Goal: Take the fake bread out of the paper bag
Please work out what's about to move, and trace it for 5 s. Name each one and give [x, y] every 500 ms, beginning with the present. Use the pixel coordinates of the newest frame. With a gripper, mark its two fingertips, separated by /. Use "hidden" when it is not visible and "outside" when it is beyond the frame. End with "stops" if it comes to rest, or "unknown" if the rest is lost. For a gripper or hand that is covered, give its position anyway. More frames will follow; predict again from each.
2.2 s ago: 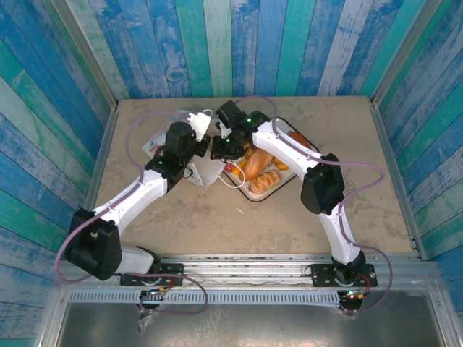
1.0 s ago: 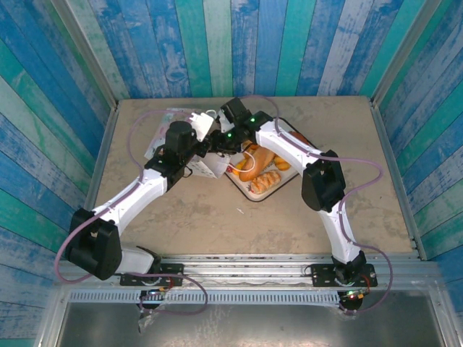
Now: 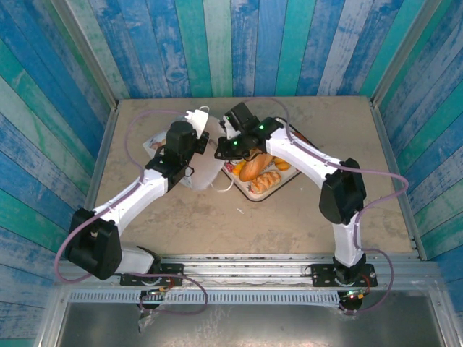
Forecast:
round golden bread bun: hidden hidden hidden hidden hidden hidden hidden [190, 143] [203, 134] [224, 118] [248, 115]
metal tongs with white tips: [207, 141] [206, 142] hidden hidden hidden hidden [201, 143] [208, 143] [226, 139] [250, 132] [270, 131]
robot's left gripper: [199, 125]/[199, 125] [199, 125]/[199, 125] [202, 126]/[202, 126] [203, 126]/[203, 126] [204, 127]/[204, 127] [205, 128]/[205, 128] [203, 128]/[203, 128] [200, 122]/[200, 122] [194, 118]/[194, 118] [186, 117]/[186, 117] [184, 118]/[184, 118]
robot's right gripper: [216, 157]/[221, 157] [216, 158]/[221, 158] [214, 157]/[223, 156] [212, 156]/[222, 156] [209, 158]/[220, 158] [207, 156]/[218, 156] [211, 159]/[217, 158] [216, 160]/[222, 159] [230, 159]/[236, 157] [254, 155]/[261, 153] [297, 151]/[305, 150]

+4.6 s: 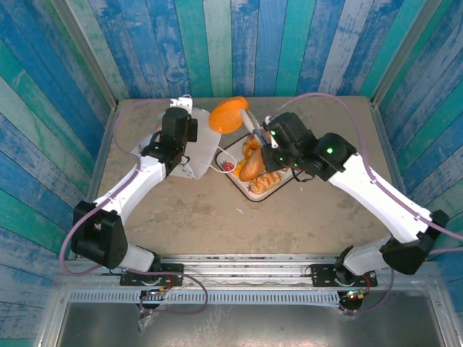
white paper bag: [182, 142] [183, 143] [184, 143] [185, 144] [186, 144] [188, 144] [189, 143] [191, 142] [192, 140] [197, 130] [198, 114]
round golden bread bun: [228, 115] [253, 115] [277, 115] [297, 115] [293, 118] [290, 121] [286, 125] [280, 130] stops
metal tongs with white tips: [255, 131] [273, 132] [292, 132] [306, 133] [301, 136] [297, 139] [293, 144] [290, 149] [297, 150] [300, 162] [295, 189]
robot's left gripper: [184, 117]/[184, 117] [185, 118]/[185, 118] [188, 118]/[188, 118] [189, 118]/[189, 118] [191, 118]/[191, 118] [192, 118]/[192, 118] [192, 116]/[192, 116] [192, 114]/[192, 114] [192, 112]/[192, 112] [192, 111]/[192, 111] [176, 92]/[176, 92]
robot's right gripper: [263, 154]/[270, 152] [306, 152]/[313, 151] [320, 151]/[328, 149] [310, 151]/[316, 149] [304, 152]/[310, 149] [305, 155]/[311, 152] [300, 163]/[306, 159] [300, 170]/[308, 165] [302, 174]/[310, 169] [303, 162]/[319, 157] [307, 151]/[333, 149]

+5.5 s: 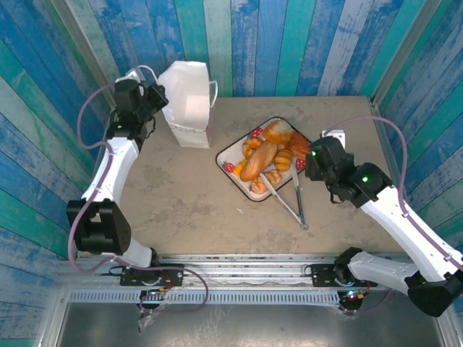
white paper bag: [189, 107] [193, 114] stops
robot's left gripper: [163, 88]/[163, 88] [170, 91]/[171, 91] [165, 98]/[177, 83] [156, 101]/[171, 85] [119, 135]/[140, 122] [136, 160]/[159, 153] [143, 159]/[167, 155] stops
robot's right gripper: [312, 158]/[338, 158] [309, 165]/[334, 168] [305, 170]/[329, 173] [306, 165]/[335, 169] [324, 166]/[354, 171] [326, 164]/[355, 167] [322, 159]/[349, 161] [322, 160]/[349, 161] [322, 156]/[348, 157] [316, 157]/[341, 156] [315, 157]/[341, 156]

